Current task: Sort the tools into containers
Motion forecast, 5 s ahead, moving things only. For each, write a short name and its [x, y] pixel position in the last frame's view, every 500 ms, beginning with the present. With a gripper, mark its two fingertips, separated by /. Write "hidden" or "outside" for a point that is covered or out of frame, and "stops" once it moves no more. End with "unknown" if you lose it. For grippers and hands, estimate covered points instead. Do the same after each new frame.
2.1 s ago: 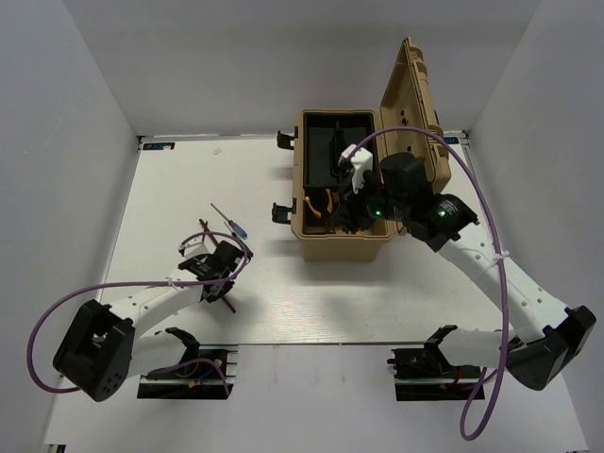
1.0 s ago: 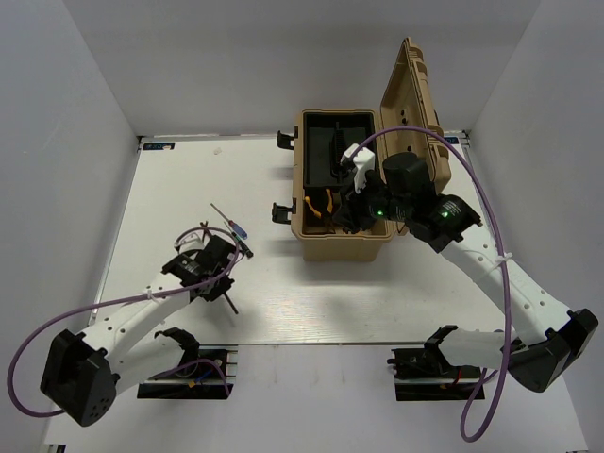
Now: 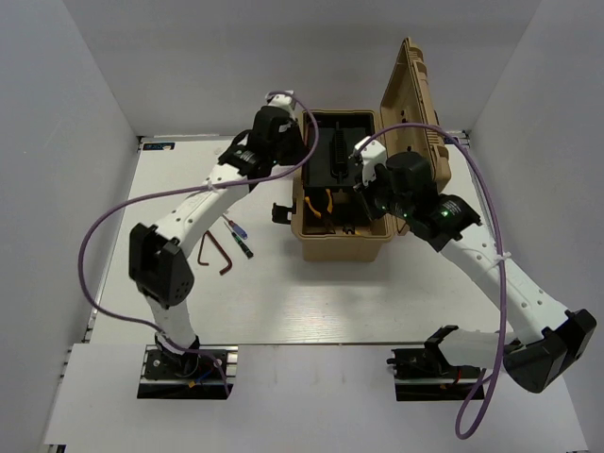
medium brown hex key: hidden [327, 132] [325, 156] stops
large brown hex key: [218, 248] [218, 248] [218, 248] [218, 248] [218, 248] [218, 248] [218, 248] [218, 248] [220, 249] [225, 239] [222, 200]
robot's left gripper: [304, 150]/[306, 150] [325, 135]/[328, 135] [311, 141]/[330, 140] [241, 177]/[243, 176] [162, 245]/[173, 234] [148, 266]/[160, 253] stops
robot's right gripper: [357, 197]/[357, 197] [353, 206]/[353, 206] [349, 213]/[352, 210] [318, 222]/[318, 222] [239, 229]/[244, 222] [218, 250]/[225, 241] [217, 251]/[224, 242] [217, 251]/[223, 243] [219, 248]/[219, 248] [232, 244]/[232, 244] [223, 199]/[224, 198]

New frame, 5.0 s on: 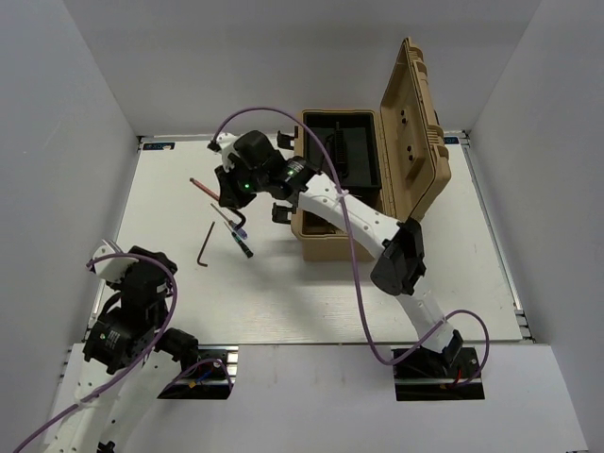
large brown hex key: [220, 201] [315, 154] [327, 153] [327, 157] stops
small brown hex key: [205, 244] [205, 244] [205, 244] hidden [205, 244] [205, 244] [205, 244] [204, 242] [210, 193] [273, 135] [325, 136]
robot's left gripper: [148, 266]/[161, 252] [157, 262]/[170, 249] [166, 261]/[183, 248] [182, 262]/[204, 252] [199, 247]/[213, 244] [194, 240]/[205, 238] [200, 242]/[208, 241] [202, 239]/[202, 239] [205, 202]/[205, 202] [270, 132]/[270, 132] [324, 129]/[324, 129]
robot's right gripper: [222, 202]/[223, 201] [302, 142]/[303, 142] [334, 142]/[335, 141] [322, 156]/[326, 155] [316, 154]/[316, 154] [301, 182]/[303, 178] [308, 203]/[310, 199] [308, 206]/[310, 198] [310, 209]/[314, 196] [329, 186]/[329, 186] [341, 182]/[341, 182]

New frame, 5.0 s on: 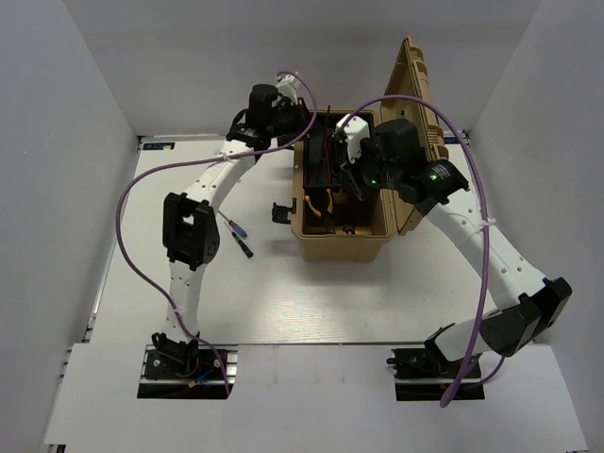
small brown hex key: [327, 136] [320, 160] stops
robot's left gripper: [324, 130]/[324, 130] [316, 132]/[329, 131] [267, 160]/[272, 160] [230, 233]/[247, 230] [236, 236]/[248, 233] [235, 226]/[248, 222] [230, 229]/[244, 224] [232, 227]/[243, 222] [225, 218]/[238, 213] [219, 215]/[231, 210] [223, 215]/[230, 211]
robot's right gripper: [341, 183]/[341, 183] [341, 188]/[343, 186] [361, 165]/[361, 165] [423, 81]/[423, 81] [491, 86]/[491, 86] [520, 109]/[520, 109] [518, 125]/[518, 125] [515, 130]/[515, 130] [512, 136]/[512, 136] stops

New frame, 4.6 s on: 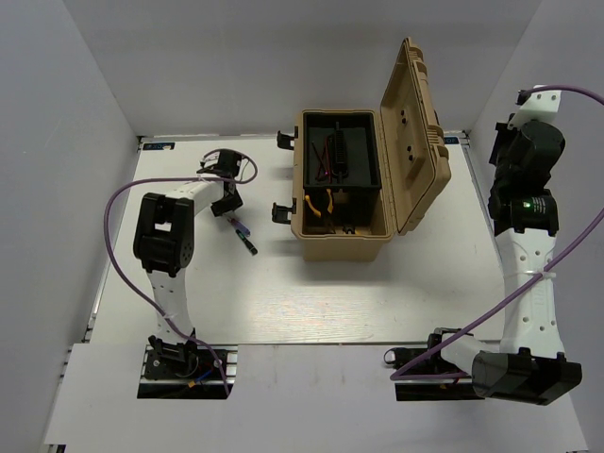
blue-handled screwdriver: [233, 219] [232, 220] [229, 221] [232, 219] [246, 187] [274, 135] [330, 138] [359, 154] [363, 166] stops
black and green screwdriver: [243, 238] [242, 239] [226, 266] [220, 281] [213, 290] [208, 295] stops
robot's left gripper: [220, 214]/[232, 209] [224, 214]/[228, 212] [226, 214]/[226, 214] [230, 214]/[230, 214] [232, 183]/[232, 183] [278, 119]/[278, 119] [349, 128]/[349, 128] [361, 138]/[361, 138] [358, 134]/[361, 133] [239, 197]/[260, 188] [210, 271]/[228, 260]
robot's right gripper: [514, 136]/[514, 136] [515, 137]/[515, 137] [514, 139]/[514, 139] [515, 139]/[515, 139] [514, 139]/[514, 139] [508, 147]/[508, 147] [500, 155]/[500, 155] [497, 161]/[497, 161] [498, 161]/[498, 161] [489, 169]/[490, 169] [459, 203]/[459, 203]

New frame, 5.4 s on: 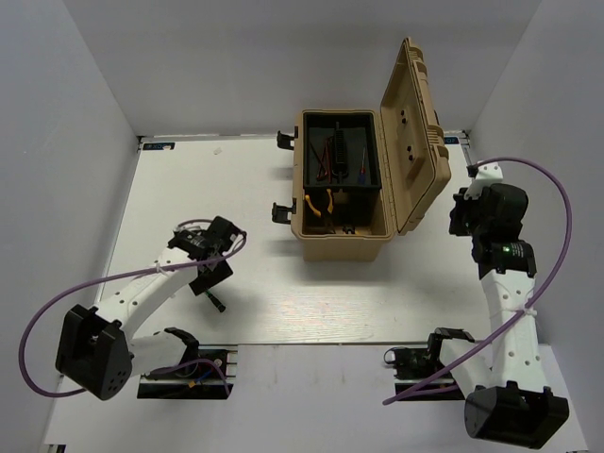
black and green screwdriver: [209, 294] [209, 294] [209, 293] [247, 233] [318, 131] [352, 136] [365, 158] [365, 162] [364, 162] hidden hidden
tan toolbox with hinged lid: [363, 165] [363, 165] [363, 165] [363, 165] [363, 165] [363, 165] [363, 165] [363, 165] [357, 166] [345, 168] [337, 172]
robot's left gripper: [202, 289]/[220, 279] [204, 303]/[220, 294] [215, 301]/[219, 298] [225, 271]/[229, 268] [320, 149]/[324, 149] [356, 150]/[360, 150] [356, 148]/[370, 148] [313, 148]/[339, 150] [198, 205]/[232, 199] [191, 233]/[224, 224] [201, 236]/[234, 228]
robot's right gripper: [452, 213]/[452, 213] [448, 221]/[448, 221] [448, 222]/[448, 222] [440, 222]/[453, 222] [445, 225]/[445, 225] [444, 226]/[444, 226] [445, 226]/[445, 226] [455, 189]/[455, 189] [416, 180]/[416, 180] [392, 173]/[392, 173] [360, 176]/[360, 176]

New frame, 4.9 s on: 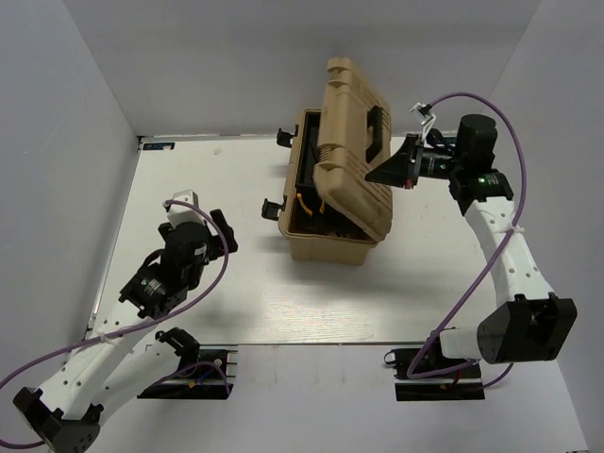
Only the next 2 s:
tan toolbox with hinged lid: [338, 171] [335, 177] [333, 182] [337, 181] [341, 180]
robot's left gripper: [198, 236]/[230, 228] [233, 243]/[261, 236] [252, 242]/[278, 233] [269, 248]/[293, 238] [268, 252]/[293, 242]
robot's right gripper: [365, 175]/[365, 175] [375, 167]/[375, 167] [418, 184]/[418, 184] stops

